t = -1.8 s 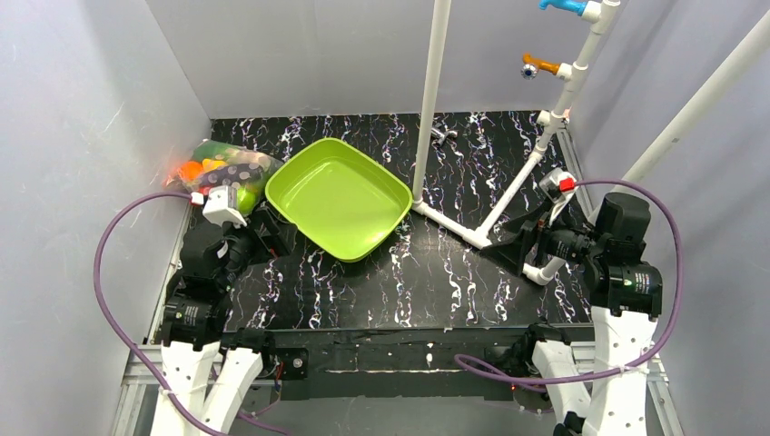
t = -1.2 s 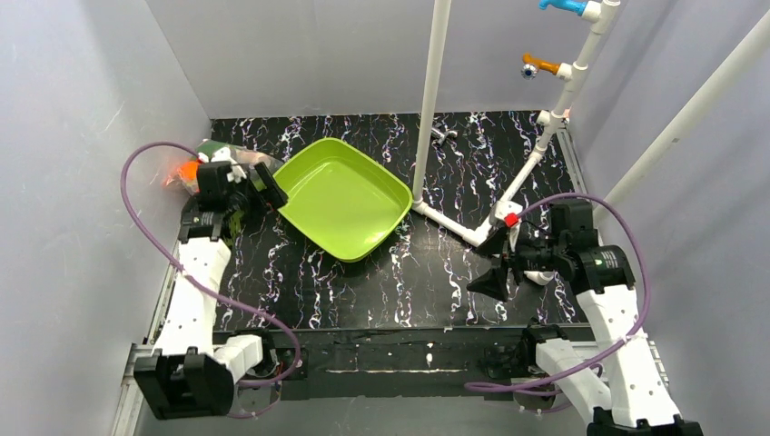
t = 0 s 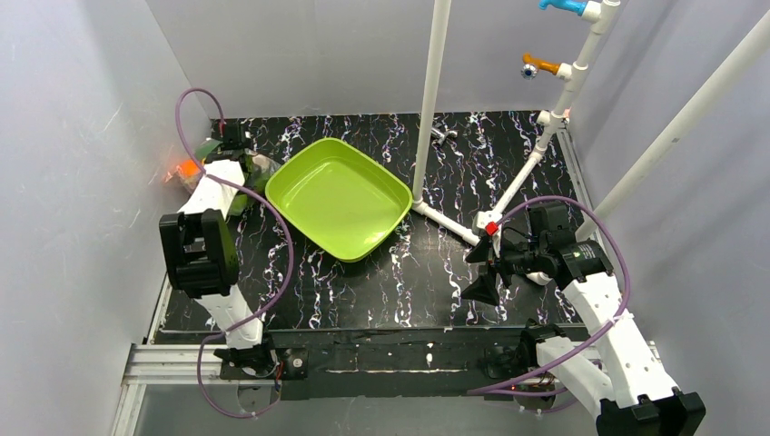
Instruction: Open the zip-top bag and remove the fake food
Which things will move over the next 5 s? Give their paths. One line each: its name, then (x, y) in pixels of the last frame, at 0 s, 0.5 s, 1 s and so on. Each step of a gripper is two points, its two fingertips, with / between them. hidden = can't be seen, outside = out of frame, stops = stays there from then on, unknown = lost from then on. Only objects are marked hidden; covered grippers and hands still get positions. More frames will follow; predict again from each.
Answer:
clear zip-top bag with fake food: (225, 176) (241, 187) (273, 211) (320, 232) (362, 242) (396, 252) (429, 259) (443, 260) (440, 266) stops
robot's left gripper: (232, 193)/(234, 193) (211, 149)/(212, 149) (261, 177)/(263, 177) (317, 190)/(318, 190) (409, 224)/(410, 225) (447, 242)/(448, 242) (453, 244)/(454, 244) (409, 261)/(414, 262) (354, 250)/(383, 255) (389, 294)/(418, 303) (417, 287)/(436, 283)
robot's right gripper: (460, 293)/(465, 261) (459, 293)/(464, 261) (460, 304)/(458, 269) (449, 276)/(441, 240) (432, 263)/(430, 235) (440, 249)/(440, 228) (455, 248)/(456, 228) (455, 252)/(463, 236) (424, 234)/(436, 210) (467, 317)/(461, 282) (465, 306)/(463, 271)

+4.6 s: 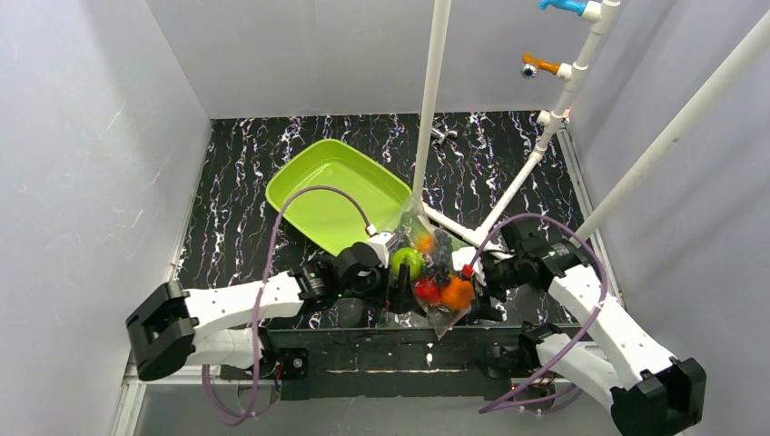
clear zip-top bag with fake food: (434, 266) (437, 262) (438, 256) (433, 251) (435, 251) (439, 238) (442, 236) (460, 252) (464, 256) (461, 262) (455, 259)
robot's left gripper: (389, 294)/(417, 304) (416, 287)/(436, 283) (426, 266)/(427, 265) (428, 250)/(429, 249) (434, 240)/(435, 239) (443, 224)/(443, 222) (446, 222)/(447, 221) (413, 236)/(434, 242) (396, 228)/(410, 272) (445, 212)/(451, 249) (448, 230)/(449, 231)
robot's right gripper: (466, 316)/(461, 281) (465, 306)/(463, 271) (468, 306)/(465, 270) (461, 298)/(459, 263) (458, 294)/(458, 258) (469, 272)/(482, 243) (479, 251)/(479, 251) (489, 236)/(489, 236) (482, 222)/(482, 222) (472, 235)/(472, 235) (469, 251)/(472, 216)

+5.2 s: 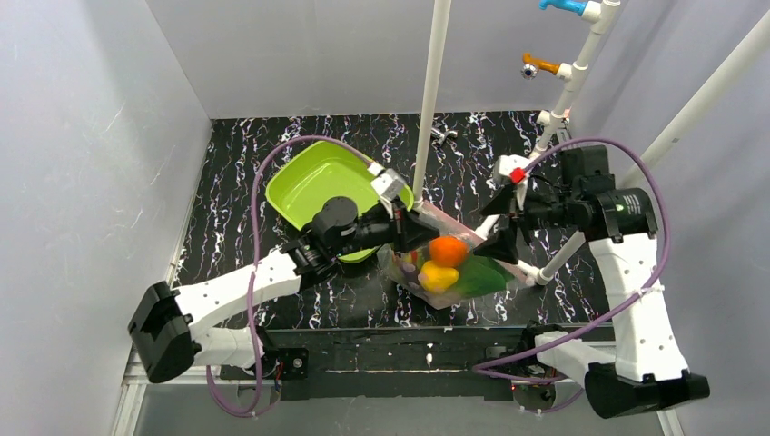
clear zip-top bag with fake food: (452, 258) (413, 243) (405, 242) (408, 245) (414, 248) (422, 251) (424, 255) (419, 261) (419, 264) (417, 264) (413, 267)
robot's left gripper: (439, 229)/(440, 230) (411, 209)/(412, 209) (403, 210)/(404, 210) (409, 209)/(410, 210) (406, 218)/(406, 218) (397, 244)/(398, 244) (392, 260)/(401, 263) (358, 241)/(383, 260) (413, 201)/(434, 231) (437, 233)/(440, 238) (415, 244)/(416, 246)
robot's right gripper: (472, 250)/(478, 214) (482, 239)/(500, 215) (476, 238)/(488, 217) (455, 239)/(459, 213) (455, 221)/(455, 221) (459, 232)/(459, 232) (457, 237)/(457, 237) (453, 243)/(453, 243) (451, 248)/(451, 248) (451, 249)/(451, 249) (454, 262)/(452, 228)

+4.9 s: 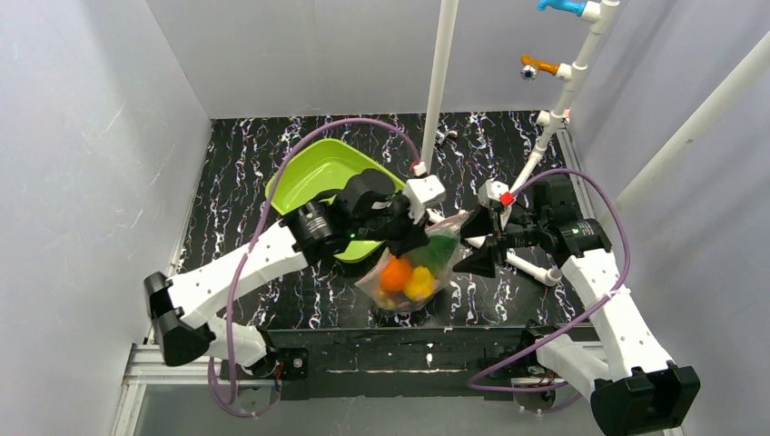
clear zip-top bag with fake food: (413, 266) (414, 271) (419, 274) (418, 273) (420, 273) (422, 271) (422, 271) (422, 271) (425, 270) (428, 269) (430, 264)
robot's left gripper: (428, 239)/(429, 240) (423, 244)/(424, 246) (430, 244)/(431, 245) (430, 245)/(431, 246) (427, 243)/(428, 244) (409, 210)/(425, 236) (440, 196)/(454, 217) (460, 207)/(463, 213) (458, 211)/(459, 213) (448, 217)/(449, 219) (437, 218)/(438, 221)
robot's right gripper: (451, 265)/(451, 236) (450, 253)/(446, 221) (447, 244)/(441, 224) (442, 241)/(438, 231) (440, 236)/(439, 234) (441, 230)/(441, 230) (442, 231)/(442, 231) (442, 231)/(442, 231) (445, 230)/(445, 230) stops

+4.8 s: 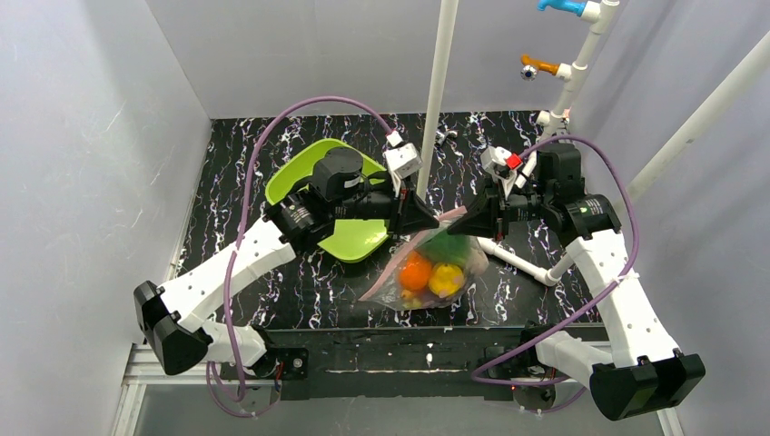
robot's left gripper: (436, 219)/(438, 222) (423, 229)/(424, 231) (415, 233)/(416, 236) (409, 239)/(410, 242) (402, 245)/(403, 248) (396, 249)/(397, 252) (388, 254)/(389, 257) (379, 260)/(380, 263) (376, 262)/(377, 265) (371, 265)/(372, 268) (359, 269)/(361, 272)

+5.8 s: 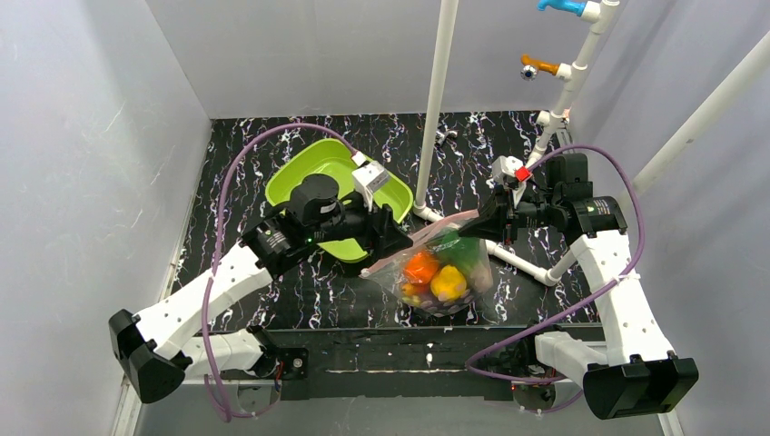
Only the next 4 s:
clear zip-top bag with fake food: (436, 266) (436, 266) (436, 266) (436, 266) (440, 253) (446, 232) (439, 259) (441, 266) (443, 265)
robot's left gripper: (399, 226)/(413, 241) (410, 234)/(414, 240) (408, 232)/(411, 236) (413, 240)/(416, 244) (418, 200)/(419, 201) (421, 212)/(422, 214) (420, 233)/(420, 235) (431, 228)/(432, 229) (437, 222)/(438, 224)
robot's right gripper: (458, 230)/(458, 230) (458, 229)/(458, 229) (458, 229)/(458, 229) (458, 229)/(458, 229) (463, 197)/(463, 197) (467, 245)/(468, 235) (474, 289)/(472, 251) (441, 241)/(450, 218) (430, 230)/(442, 215)

